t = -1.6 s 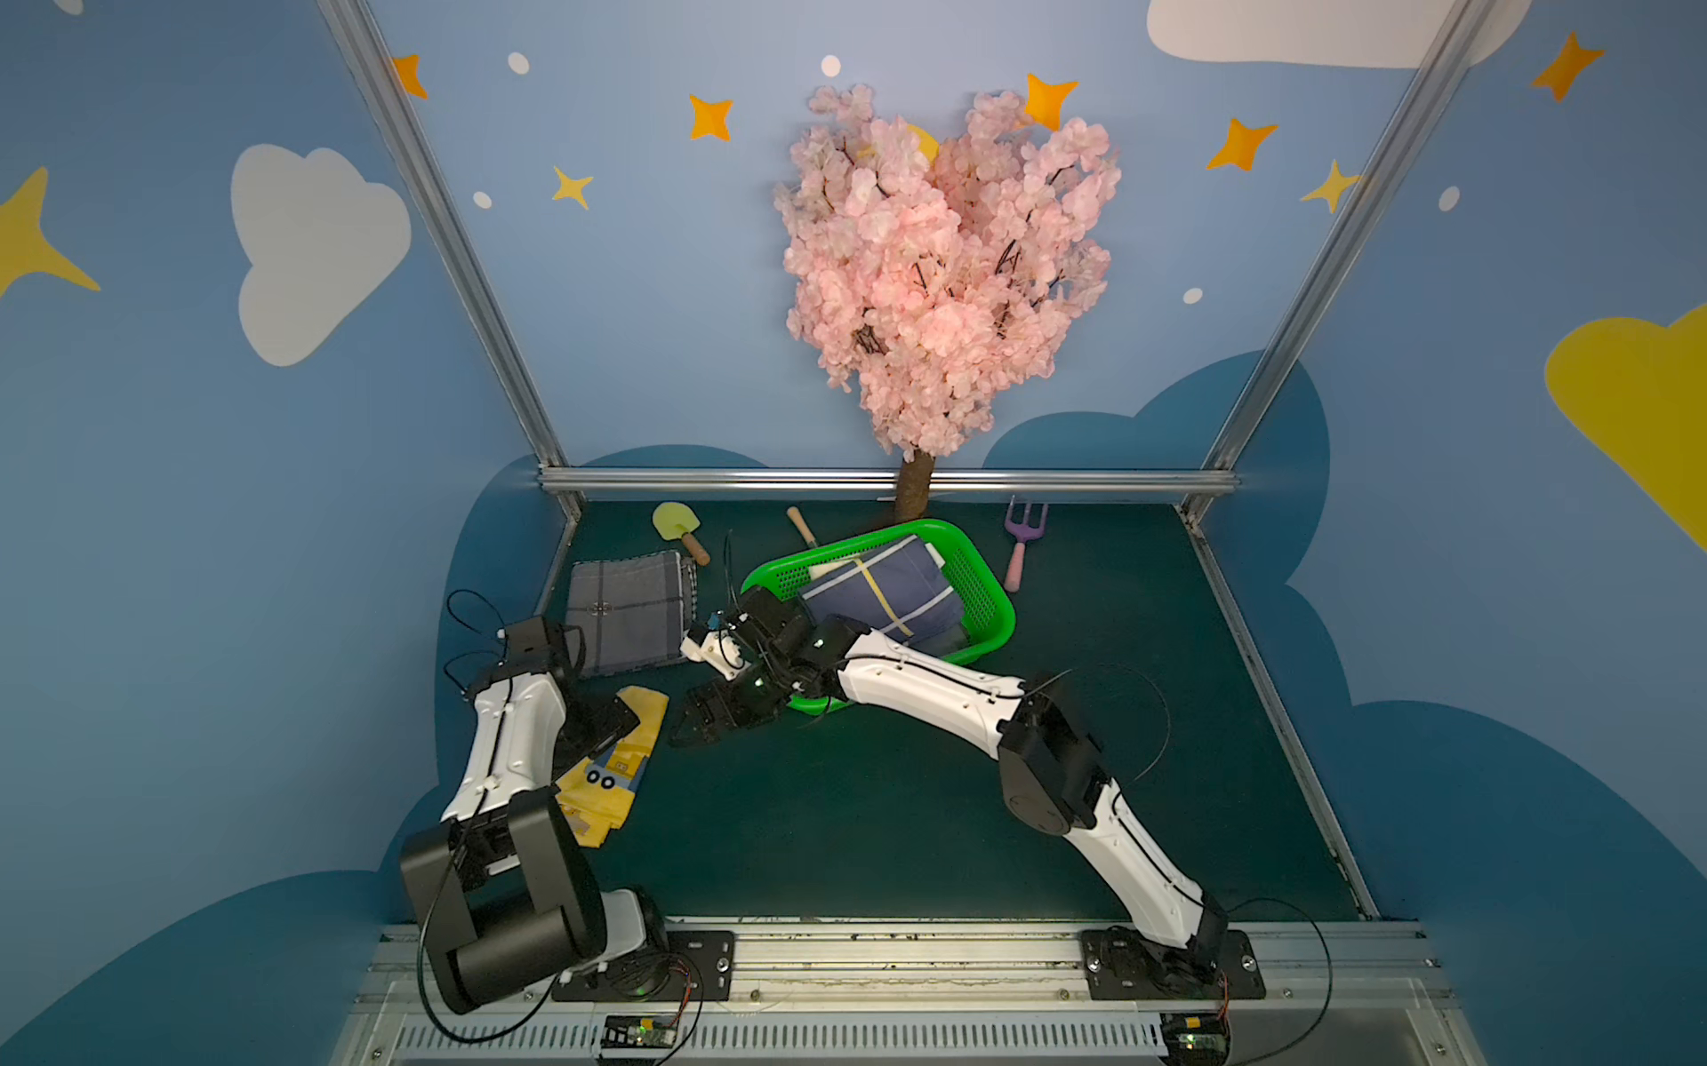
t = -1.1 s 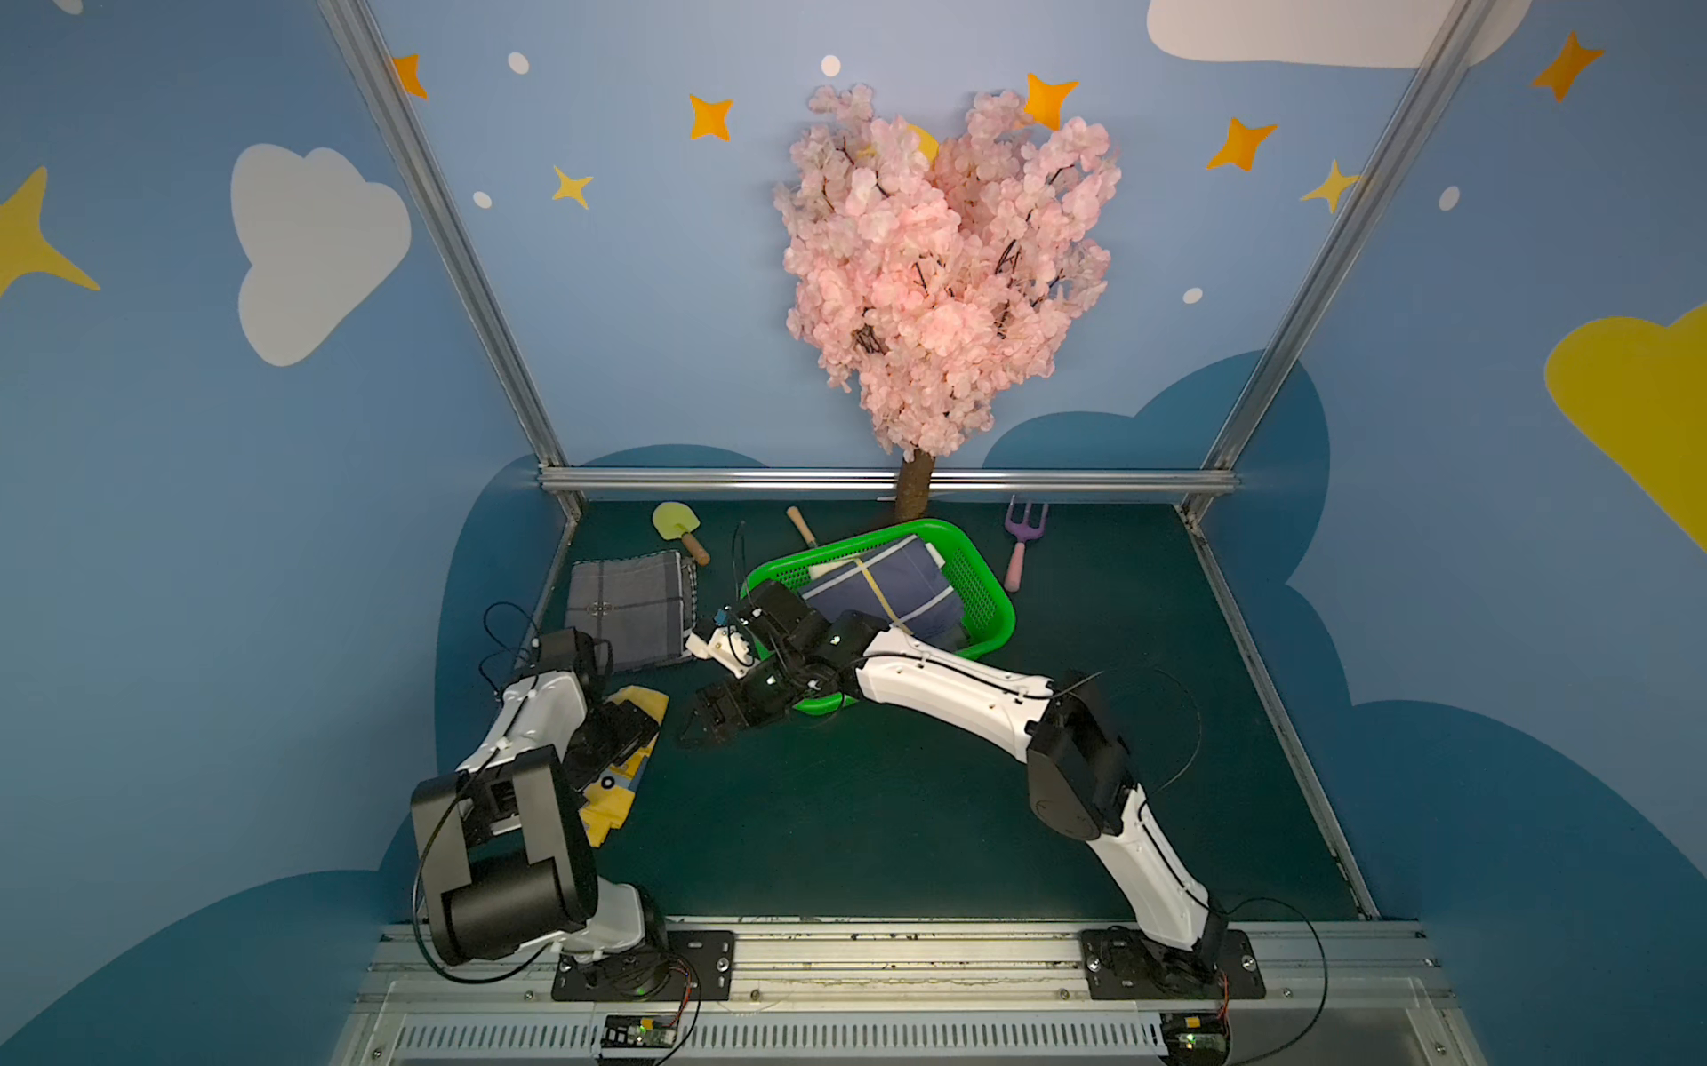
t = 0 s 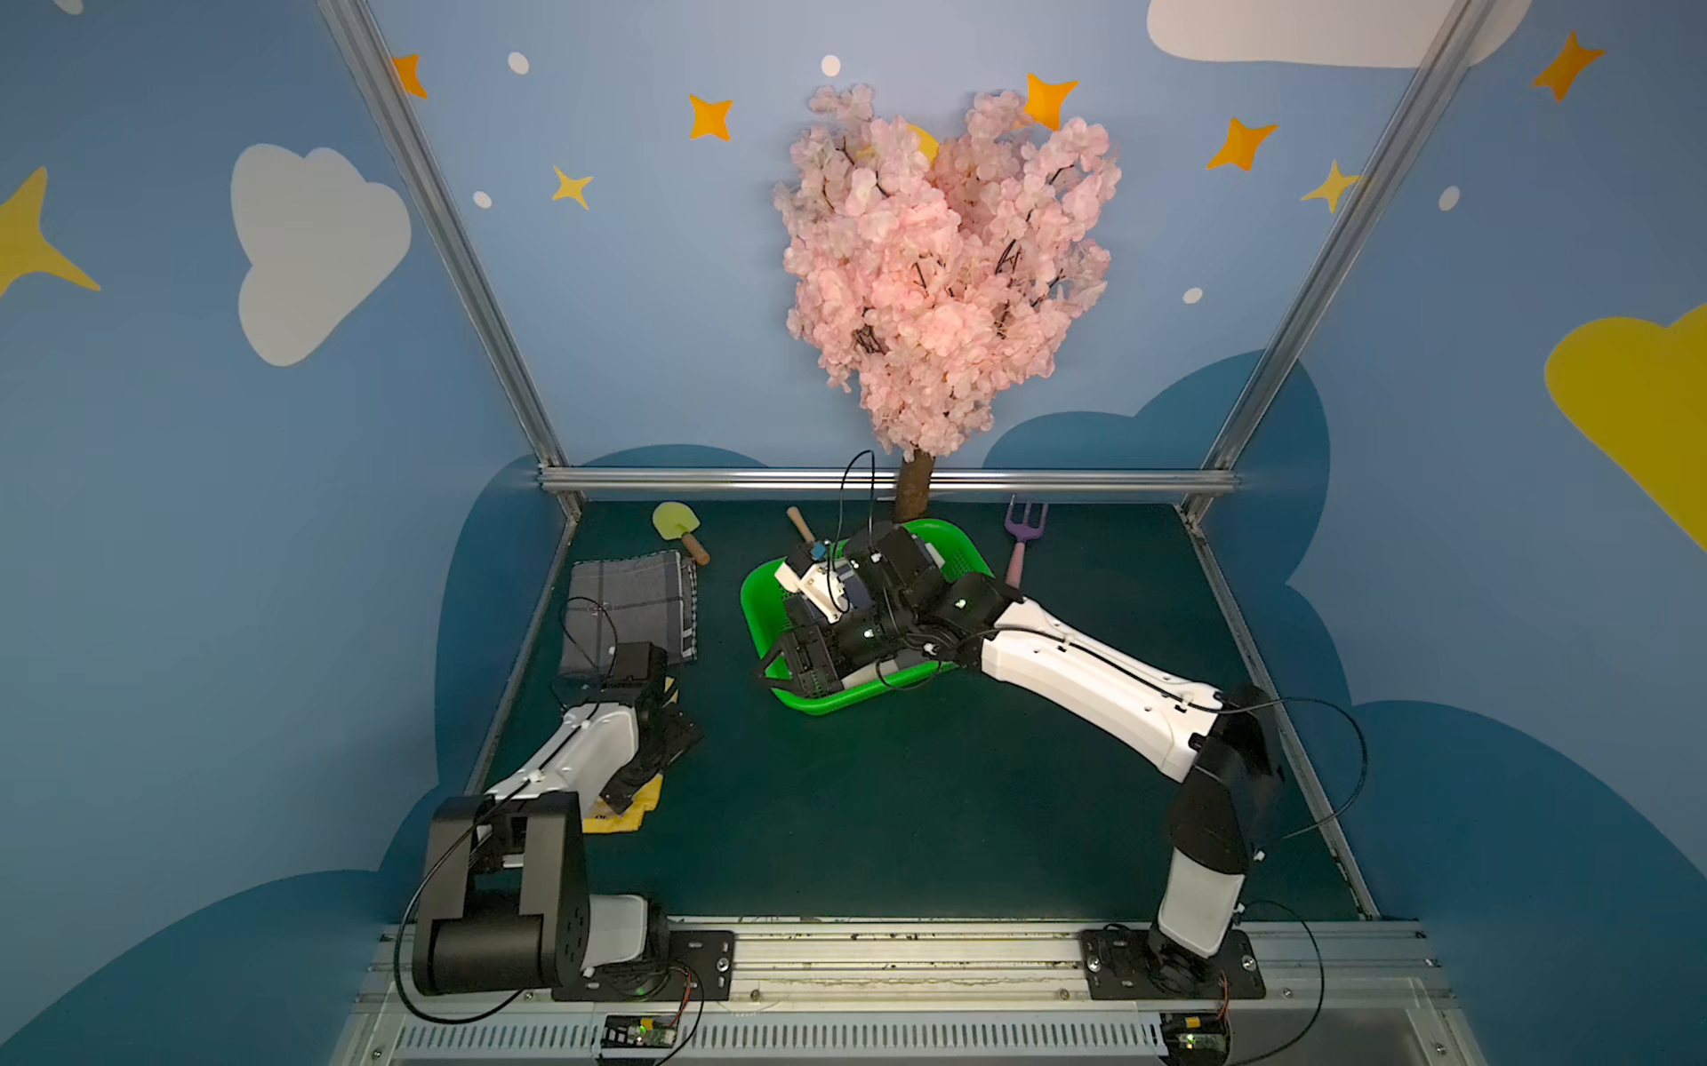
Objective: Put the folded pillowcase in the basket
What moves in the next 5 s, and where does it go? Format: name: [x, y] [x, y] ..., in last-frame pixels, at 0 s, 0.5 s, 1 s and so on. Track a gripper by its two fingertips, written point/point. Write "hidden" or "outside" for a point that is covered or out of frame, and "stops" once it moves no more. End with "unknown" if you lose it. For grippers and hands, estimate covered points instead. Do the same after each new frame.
yellow cartoon pillowcase: [630, 765] [703, 755] [763, 751] [803, 756] [808, 757] [808, 757] [808, 758] [806, 766] [803, 768] [816, 694] [859, 612]
robot's left gripper: [627, 790]/[680, 742] [711, 767]/[763, 725] [855, 753]/[915, 726] [900, 715]/[965, 699] [738, 681]/[805, 658] [717, 741]/[776, 713] [723, 751]/[779, 722] [745, 758]/[756, 751] [750, 754]/[751, 753] [765, 703]/[766, 702] [805, 621]/[806, 621]
robot's right gripper: [754, 676]/[795, 658] [793, 658]/[834, 639] [855, 663]/[897, 646] [917, 656]/[956, 650] [931, 748]/[969, 760] [858, 755]/[899, 770] [833, 769]/[878, 781] [835, 777]/[860, 782] [848, 789]/[848, 789] [858, 713]/[858, 712] [920, 604]/[920, 604]

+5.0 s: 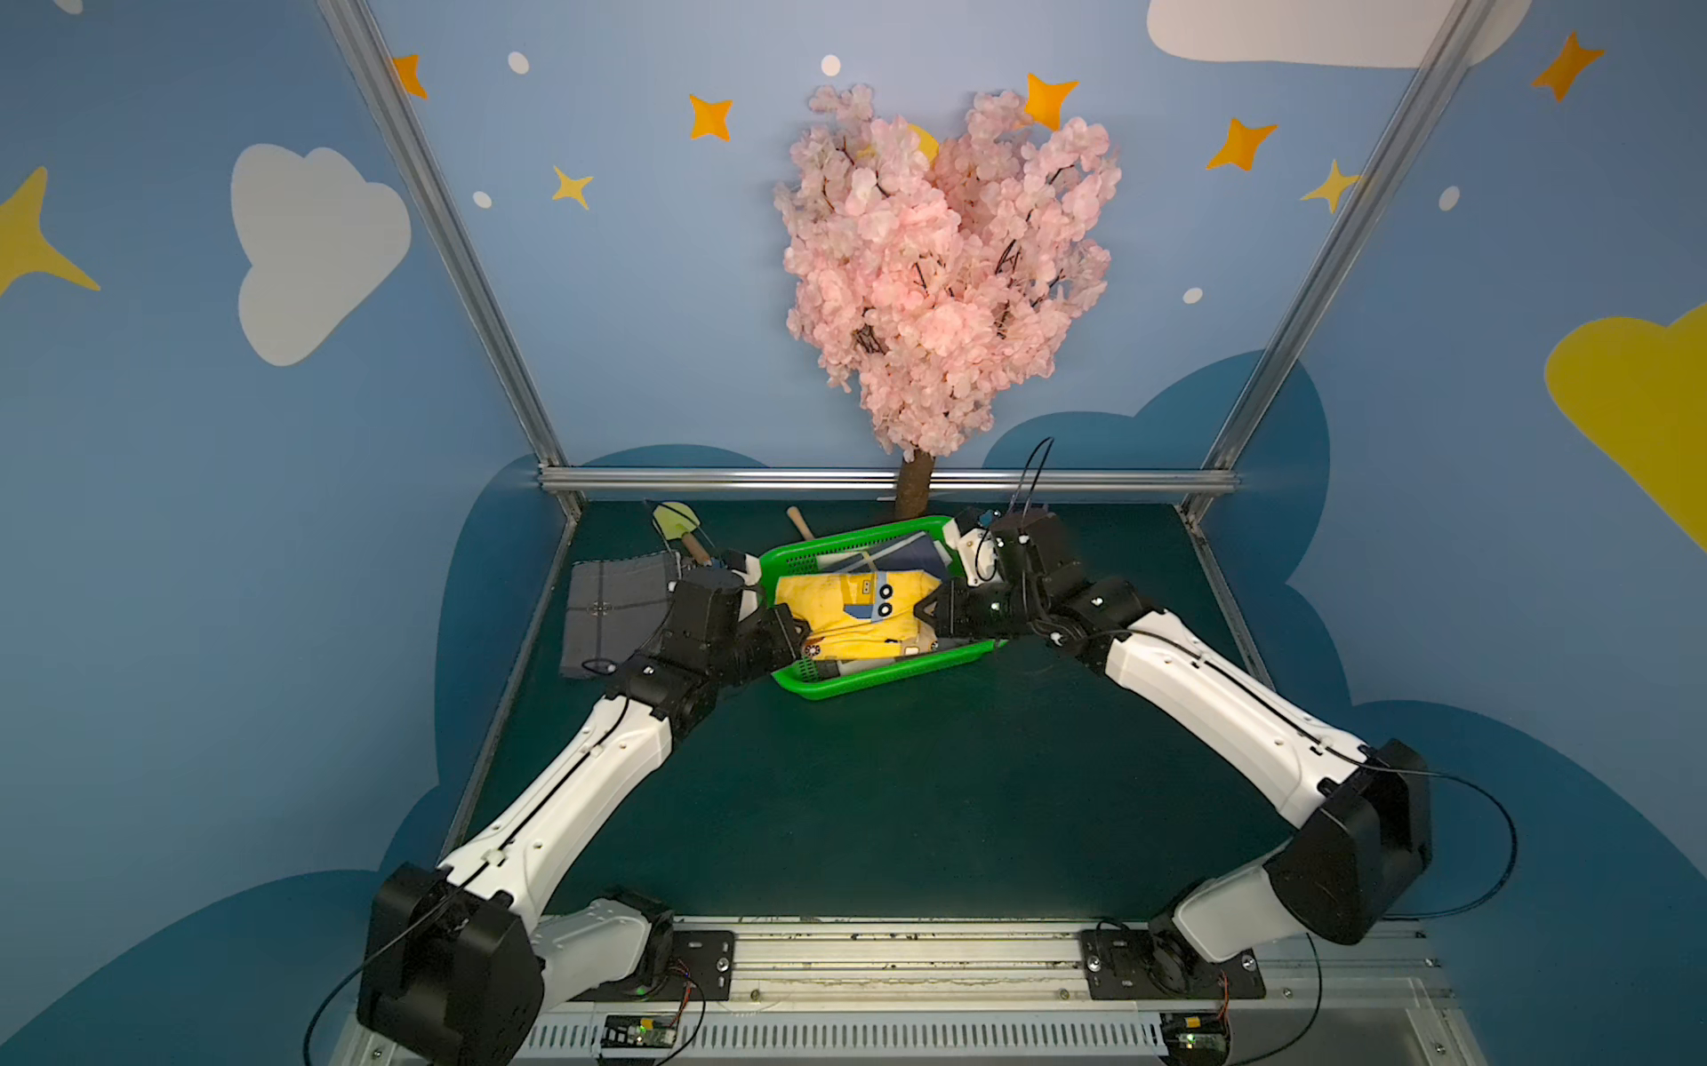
yellow cartoon pillowcase: [859, 613] [867, 592] [874, 572] [873, 575] stops
robot's left gripper: [803, 626]/[803, 626] [832, 587]/[832, 587] [836, 586]/[836, 585] [804, 606]/[848, 584] [680, 595]/[731, 556] [581, 679]/[622, 626] [552, 692]/[593, 638] [534, 687]/[575, 635] [556, 672]/[594, 624] [573, 653]/[582, 641] [596, 654]/[597, 653]
robot's right gripper: [918, 609]/[919, 609] [929, 567]/[929, 567] [921, 559]/[921, 559] [911, 564]/[949, 578] [920, 513]/[966, 517] [920, 571]/[967, 570] [939, 600]/[986, 600] [955, 599]/[1003, 601] [964, 601]/[1012, 606] stops

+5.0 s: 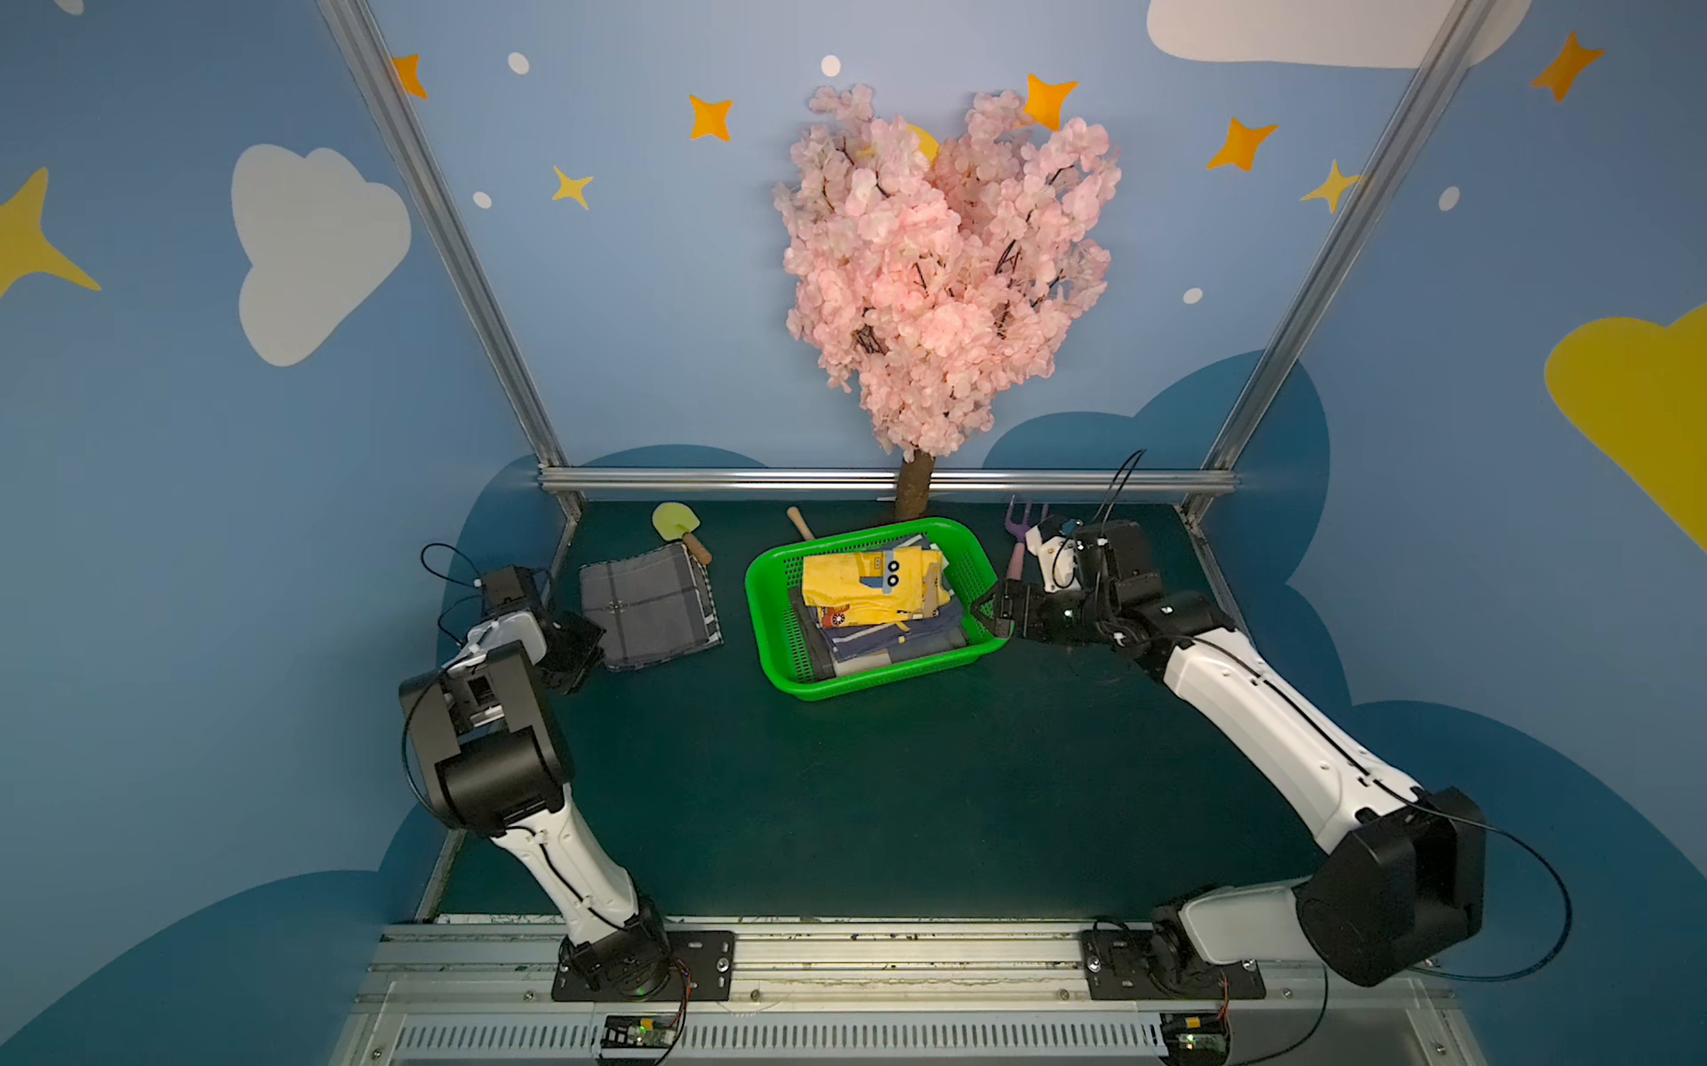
grey checked pillowcase: [648, 608] [681, 653] [714, 698] [749, 734] [790, 755] [793, 770] [792, 773] [792, 774] [792, 783] [805, 780] [834, 754]
robot's left gripper: [599, 654]/[599, 654] [664, 692]/[664, 692] [684, 712]/[684, 712] [739, 765]/[739, 765] [819, 788]/[842, 773] [809, 741]/[858, 719] [708, 772]/[751, 738] [710, 788]/[753, 753] [714, 797]/[752, 763] [726, 788]/[765, 753] [759, 784]/[803, 746]
robot's right gripper: [974, 607]/[1021, 614] [959, 620]/[1005, 624] [904, 679]/[948, 667] [869, 739]/[908, 722] [885, 780]/[928, 791] [889, 765]/[934, 785] [863, 763]/[911, 782] [826, 769]/[867, 781] [849, 791]/[849, 791] [849, 766]/[849, 766] [865, 749]/[866, 749]

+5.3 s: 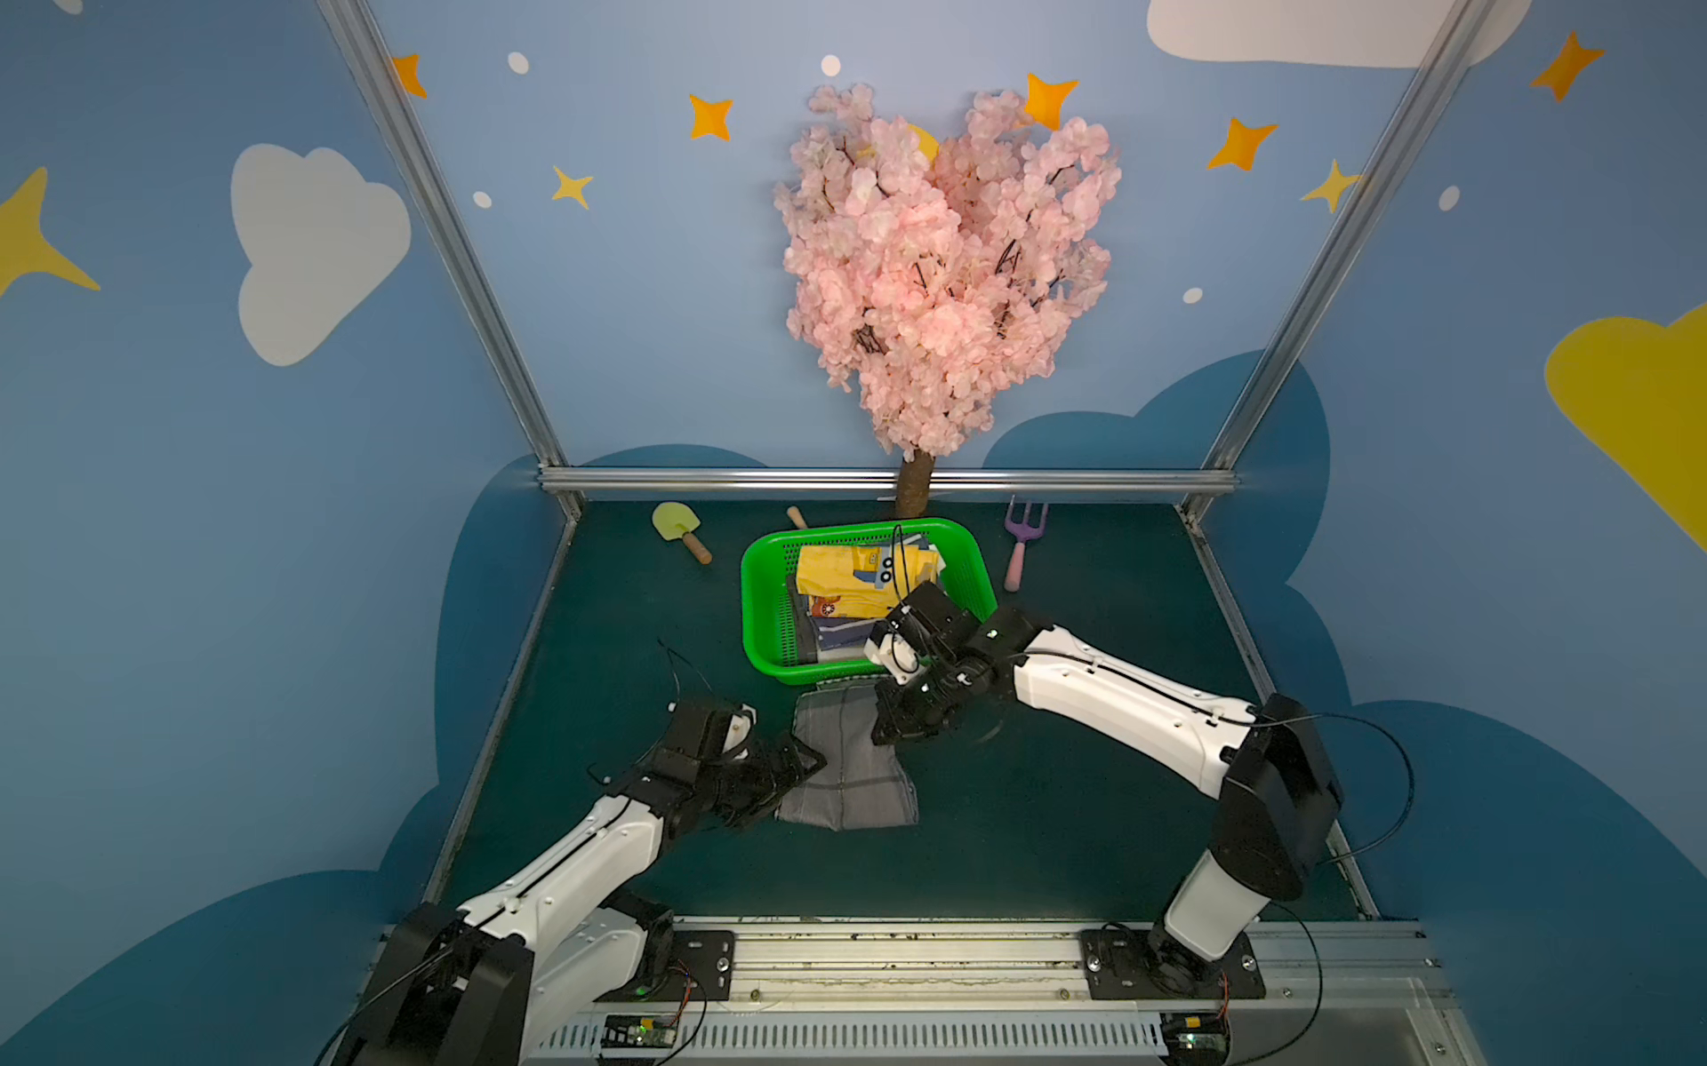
grey checked pillowcase: [848, 754] [852, 754] [853, 750] [855, 704] [861, 624] [873, 584] stops
robot's left gripper: [781, 794]/[824, 761] [779, 794]/[820, 763] [795, 786]/[795, 786] [798, 708]/[798, 708] [807, 593]/[807, 593] [814, 588]/[815, 588] [806, 617]/[824, 610] [756, 596]/[810, 579] [653, 563]/[721, 545] [639, 651]/[702, 638] [635, 617]/[700, 613]
robot's right gripper: [873, 741]/[874, 741] [874, 739]/[874, 739] [879, 741]/[879, 741] [868, 703]/[868, 703] [894, 587]/[895, 587] [909, 553]/[909, 553] [904, 588]/[919, 591] [907, 563]/[953, 572] [987, 539]/[1047, 537] [1109, 631]/[1172, 643] [1084, 646]/[1145, 649]

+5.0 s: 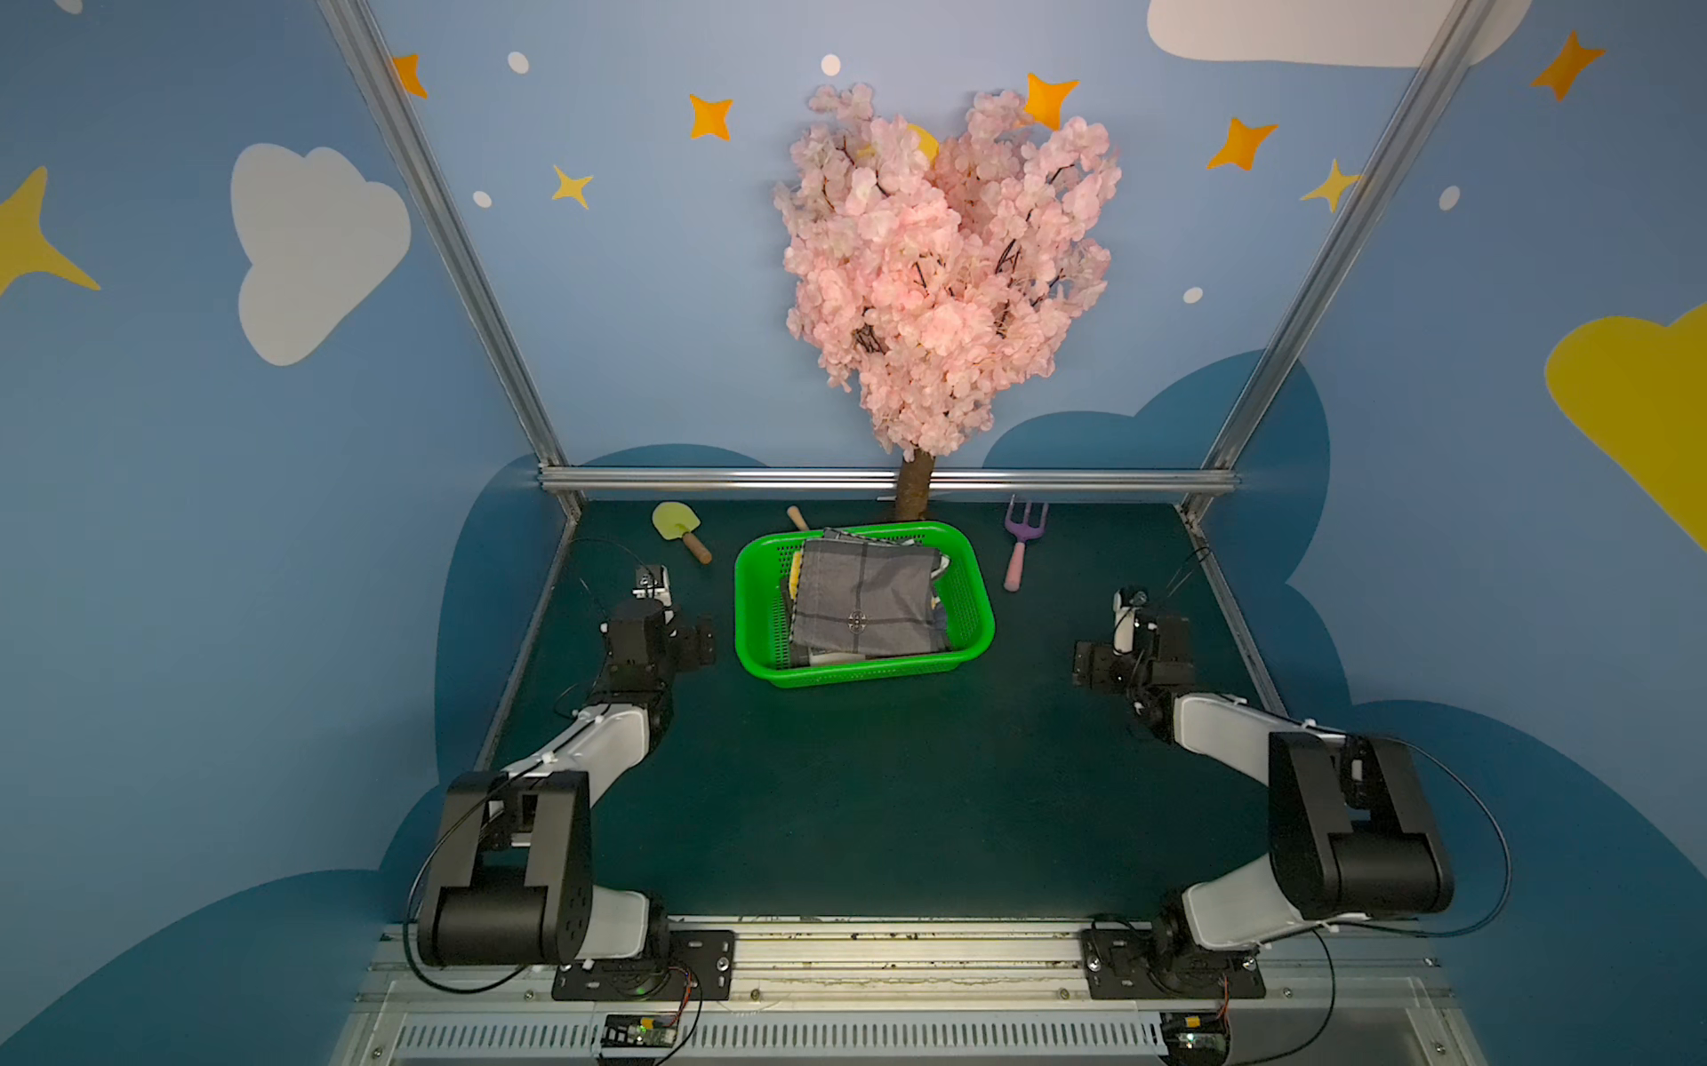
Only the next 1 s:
robot's left gripper: [634, 620]/[699, 616] [650, 671]/[711, 667] [660, 649]/[721, 649]

